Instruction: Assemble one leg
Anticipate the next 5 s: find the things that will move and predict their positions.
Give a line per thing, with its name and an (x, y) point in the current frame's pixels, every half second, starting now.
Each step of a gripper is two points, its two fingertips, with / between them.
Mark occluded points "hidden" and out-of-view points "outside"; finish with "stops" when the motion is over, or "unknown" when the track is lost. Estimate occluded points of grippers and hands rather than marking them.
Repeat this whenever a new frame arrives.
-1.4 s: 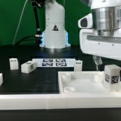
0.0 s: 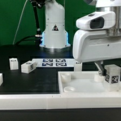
white table leg with marker tags: (112, 78) (112, 78) (111, 78) (111, 78) (112, 78) (112, 78) (112, 78) (112, 78) (112, 78) (112, 78) (107, 78)
white square tabletop: (91, 85) (91, 85) (91, 85) (91, 85) (91, 85) (91, 85) (91, 85) (91, 85) (91, 85) (90, 84) (86, 83)
gripper: (103, 76)/outside (107, 75)/(118, 74) (105, 74)/(117, 75) (107, 73)/(115, 76) (108, 73)/(113, 76) (102, 70)/(119, 77) (99, 71)/outside (101, 73)/outside (105, 73)/(120, 72) (107, 73)/(118, 73) (102, 72)/(114, 73)

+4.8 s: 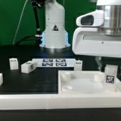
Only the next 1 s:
white table leg with marker tags: (111, 78) (102, 78) (100, 77)
white square tabletop: (90, 84) (81, 82) (79, 82)
gripper: (105, 72)/(117, 73) (96, 71)/(107, 73) (91, 69)/(108, 74)

